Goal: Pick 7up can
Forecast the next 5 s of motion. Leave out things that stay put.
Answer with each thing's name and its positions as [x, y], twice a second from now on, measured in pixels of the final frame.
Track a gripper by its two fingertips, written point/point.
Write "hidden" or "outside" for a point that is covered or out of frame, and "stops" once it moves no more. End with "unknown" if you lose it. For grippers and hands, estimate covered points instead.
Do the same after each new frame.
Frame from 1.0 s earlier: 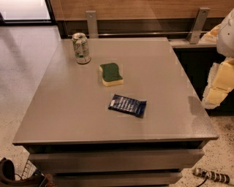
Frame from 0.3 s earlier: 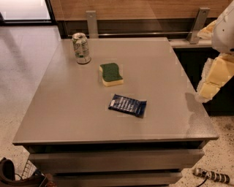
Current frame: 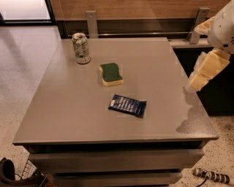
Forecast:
robot gripper: [189, 89]/[195, 30] [157, 71]/[172, 20] [137, 62]/[157, 17] [123, 58]/[145, 17] [109, 54]/[133, 18] [96, 52]/[120, 22] [86, 52]/[109, 25] [77, 52]/[100, 28] [72, 53]/[94, 30] [68, 50]/[82, 36] [68, 47]/[76, 38]

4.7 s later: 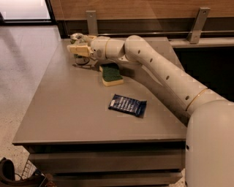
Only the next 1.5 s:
green and silver 7up can: [79, 49] [78, 49] [77, 50] [78, 43]
robot gripper: [69, 48]/[78, 38] [68, 47]/[76, 38] [67, 47]/[74, 39] [68, 40]/[74, 32]

